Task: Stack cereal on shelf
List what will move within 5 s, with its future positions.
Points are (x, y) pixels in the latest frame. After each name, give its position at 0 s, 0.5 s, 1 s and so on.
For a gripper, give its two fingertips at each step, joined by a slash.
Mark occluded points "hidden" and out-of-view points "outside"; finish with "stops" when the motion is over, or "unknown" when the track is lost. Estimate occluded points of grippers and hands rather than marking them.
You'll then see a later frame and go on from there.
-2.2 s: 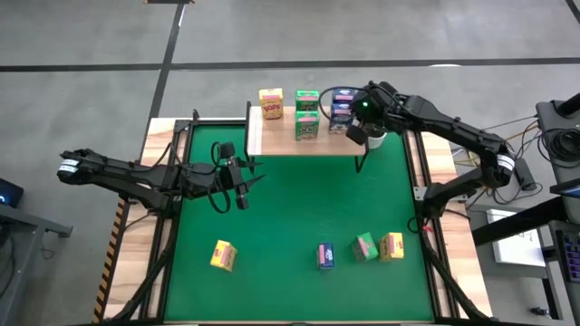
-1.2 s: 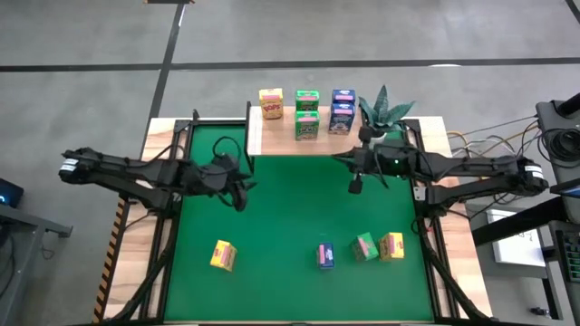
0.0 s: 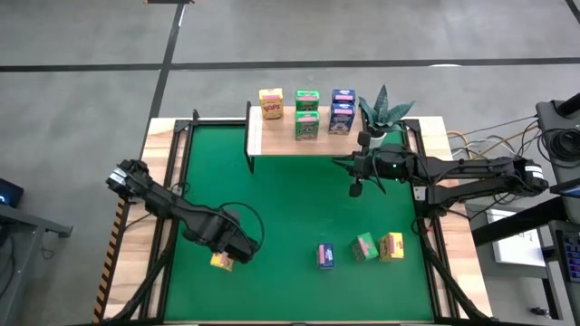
yellow cereal box: (224, 255) (224, 255) (224, 255) (224, 255) (224, 255) hidden hidden hidden (273, 122) stops
robot's left gripper: (213, 243)/(230, 251) (212, 241)/(229, 250) (215, 246)/(230, 253) (218, 248)/(229, 253) (219, 248)/(228, 253) (245, 237)/(251, 246) (269, 183)/(267, 194) (270, 136)/(268, 147) (267, 113)/(266, 123) stops

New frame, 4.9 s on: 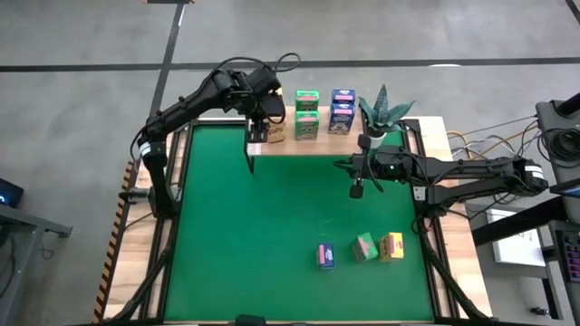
robot's left gripper: (270, 112)/(270, 126) (269, 112)/(269, 127) (276, 119)/(276, 120) (276, 120)/(276, 120) (274, 119)/(274, 119) (274, 127)/(274, 127) (273, 127)/(273, 127) (276, 136)/(276, 136) (275, 151)/(275, 151) (272, 139)/(272, 139) (273, 132)/(273, 132)

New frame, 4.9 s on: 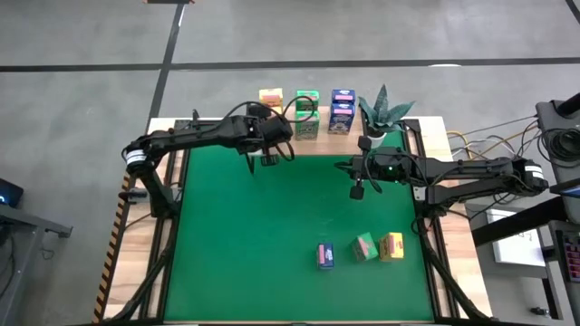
robot's left gripper: (273, 133)/(273, 133) (270, 134)/(270, 134) (258, 134)/(258, 134) (252, 120)/(252, 120) (257, 119)/(257, 119) (257, 121)/(257, 121) (270, 139)/(270, 139) (270, 130)/(270, 130) (272, 132)/(272, 132) (278, 127)/(278, 127) (281, 127)/(281, 127)

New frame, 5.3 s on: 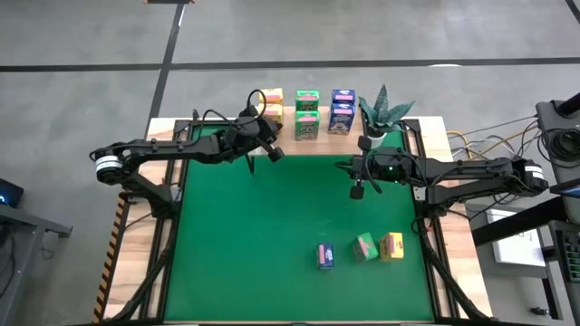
robot's left gripper: (282, 125)/(282, 125) (285, 147)/(285, 147) (274, 188)/(274, 188) (261, 191)/(261, 191) stops
robot's right gripper: (333, 163)/(333, 163) (333, 163)/(333, 163) (330, 170)/(330, 170) (328, 199)/(328, 199) (326, 222)/(326, 222) (336, 247)/(336, 247) (328, 255)/(329, 254) (324, 259)/(336, 251) (316, 265)/(330, 257) (315, 261)/(327, 254) (319, 257)/(333, 250)

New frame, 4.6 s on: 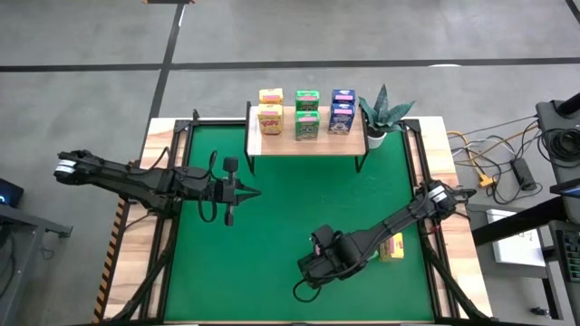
blue cereal box: (324, 256) (324, 254) (324, 255) (322, 256) hidden hidden hidden hidden hidden (313, 220) (332, 162)
robot's right gripper: (315, 261)/(328, 254) (319, 258)/(333, 250) (316, 260)/(330, 252) (315, 259)/(329, 251) (316, 258)/(327, 251) (317, 259)/(326, 251) (317, 259)/(325, 250) (317, 259)/(325, 249) (318, 257)/(324, 249) (319, 222)/(323, 213) (334, 154)/(336, 145)

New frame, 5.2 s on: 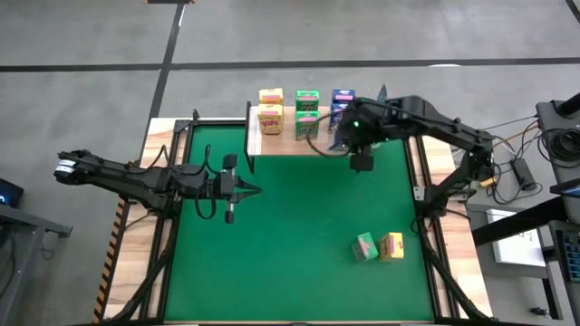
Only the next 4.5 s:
robot's right gripper: (346, 143)/(346, 134) (346, 138)/(345, 130) (343, 136)/(343, 127) (344, 135)/(344, 122) (342, 132)/(343, 119) (349, 128)/(350, 115) (357, 117)/(357, 117) (365, 126)/(365, 126) (358, 122)/(358, 122) (356, 120)/(356, 120)

